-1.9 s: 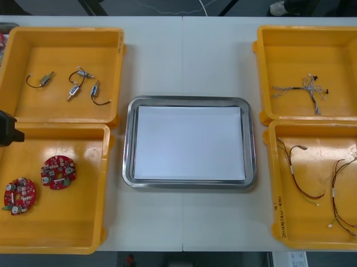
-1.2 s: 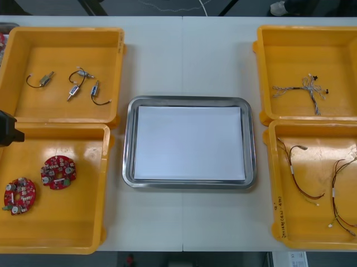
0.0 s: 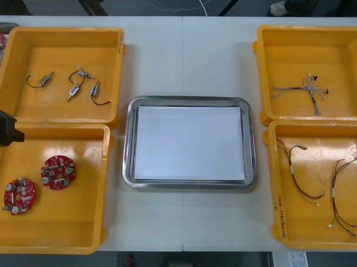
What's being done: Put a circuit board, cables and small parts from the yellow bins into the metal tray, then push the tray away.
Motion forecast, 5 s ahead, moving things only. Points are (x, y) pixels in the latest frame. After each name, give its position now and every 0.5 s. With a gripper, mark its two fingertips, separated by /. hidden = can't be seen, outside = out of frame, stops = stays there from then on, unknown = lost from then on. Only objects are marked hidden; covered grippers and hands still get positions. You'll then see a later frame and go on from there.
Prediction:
left gripper: (23, 137)/(16, 128) (23, 137)/(16, 128) (23, 137)/(16, 128) (23, 137)/(16, 128) (24, 138)/(16, 129) (24, 140)/(16, 131) (24, 145)/(15, 136) (21, 154)/(10, 148) (18, 160)/(2, 159) (13, 164)/(0, 162) (8, 172)/(0, 169)
right gripper: outside outside outside outside outside outside outside outside (338, 186)/(355, 187) (330, 191)/(348, 191) (327, 194)/(345, 195)

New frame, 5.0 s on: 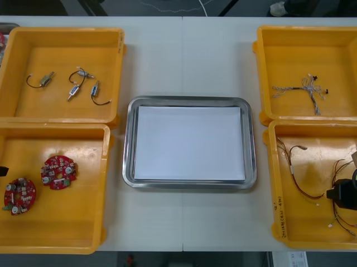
red and black cable: (339, 196) (339, 196) (339, 196) (339, 196) hidden hidden hidden (355, 123) (350, 120) (347, 126) (345, 130)
left gripper: (8, 172)/(0, 169) (14, 183)/(0, 179) (17, 189)/(0, 186) (18, 190)/(1, 187) (17, 190)/(4, 187) (16, 189)/(7, 187) (15, 189)/(10, 187) outside outside outside outside
right gripper: (327, 194)/(345, 195) (325, 196)/(342, 197) (324, 198)/(340, 198) (324, 197)/(339, 198) outside outside outside outside (350, 126)/(354, 125) (348, 134)/(351, 131) (347, 138)/(350, 135)

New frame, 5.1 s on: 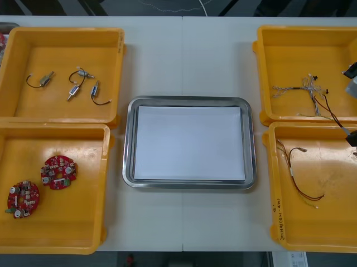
round red circuit board: (23, 199) (23, 199) (23, 199) (23, 199) (23, 199) (23, 199) (23, 199) (18, 203) (13, 206) (8, 190) (17, 167)
red and black cable: (345, 130) (347, 139) stops
left gripper: outside outside (7, 158)/(3, 160) (12, 170)/(3, 173) (17, 181)/(0, 187) (22, 182)/(2, 196) (23, 185)/(3, 199) (17, 188)/(4, 197) (11, 191)/(5, 194) (7, 174)/(2, 176) (18, 149)/(13, 151)
right gripper: (347, 139)/(350, 136) (350, 148)/(354, 145) stops

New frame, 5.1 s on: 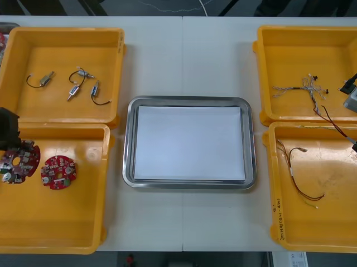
round red circuit board: (19, 162) (67, 154) (109, 154) (135, 161) (149, 159) (151, 159) stops
red and black cable: (348, 139) (348, 139) (348, 139) (348, 139) (348, 139) (346, 139) (341, 139) (336, 139) (292, 134) (246, 137) (223, 144)
left gripper: (21, 144)/(16, 146) (74, 136)/(69, 139) (118, 138)/(113, 140) (144, 146)/(139, 148) (157, 145)/(152, 147) (158, 140)/(149, 143) (154, 127)/(139, 132) (150, 114)/(128, 120) (123, 98)/(98, 104) (84, 85)/(59, 88) (59, 81)/(35, 81)
right gripper: (353, 148)/(355, 145) (353, 148)/(355, 145) (353, 148)/(355, 145) (353, 148)/(355, 145) (353, 148)/(355, 145) (350, 148)/(353, 144) (345, 147)/(348, 144) (340, 147)/(343, 144) (299, 139)/(302, 136) (252, 140)/(255, 137) (227, 149)/(230, 145)

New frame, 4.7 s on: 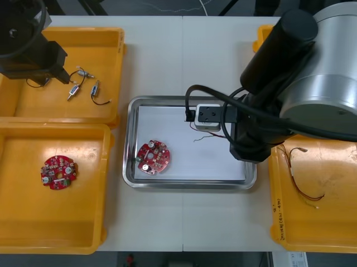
red and black cable: (229, 141) (219, 147) (209, 152) (207, 156) stops
left gripper: (68, 81)/(43, 83) (53, 81)/(30, 80) (38, 81)/(17, 78) (37, 69)/(19, 69) (49, 70)/(32, 70) (54, 76)/(40, 78) (55, 80)/(42, 81) (55, 83)/(43, 82) (55, 85)/(44, 83) (50, 84)/(45, 83) (50, 81)/(45, 80)
right gripper: (234, 144)/(237, 140) (223, 152)/(226, 149) (213, 161)/(215, 157) (212, 164)/(214, 161) (211, 169)/(216, 159) (220, 157)/(226, 144) (257, 135)/(267, 127) (300, 112)/(316, 110) (337, 95)/(355, 98) (340, 101)/(355, 100) (327, 96)/(346, 96)

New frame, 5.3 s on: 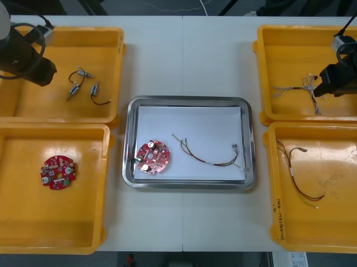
small solenoid with black wire: hidden (57, 69) hidden hidden hidden hidden hidden hidden (147, 120) stops
twisted white cable: (313, 93) (313, 93) (313, 93) (313, 93) (313, 93) (318, 91) (324, 88) (330, 81) (335, 61) (296, 62) (256, 63)
left gripper: (51, 76)/(46, 75) (65, 68)/(59, 69) (90, 79)/(85, 79) (118, 93)/(113, 94) (146, 108)/(141, 108) (153, 113)/(146, 113) (154, 116)/(146, 115) (155, 117)/(145, 116) (160, 110)/(143, 110) (133, 101)/(113, 103) (106, 93)/(84, 96)
right gripper: (315, 93)/(334, 95) (311, 95)/(329, 97) (311, 97)/(325, 99) (312, 100)/(322, 100) (313, 102)/(319, 102) (319, 98)/(324, 98) (327, 93)/(331, 92) (334, 85)/(337, 84) (340, 67)/(343, 65) (302, 67)/(306, 65) (264, 67)/(268, 65)

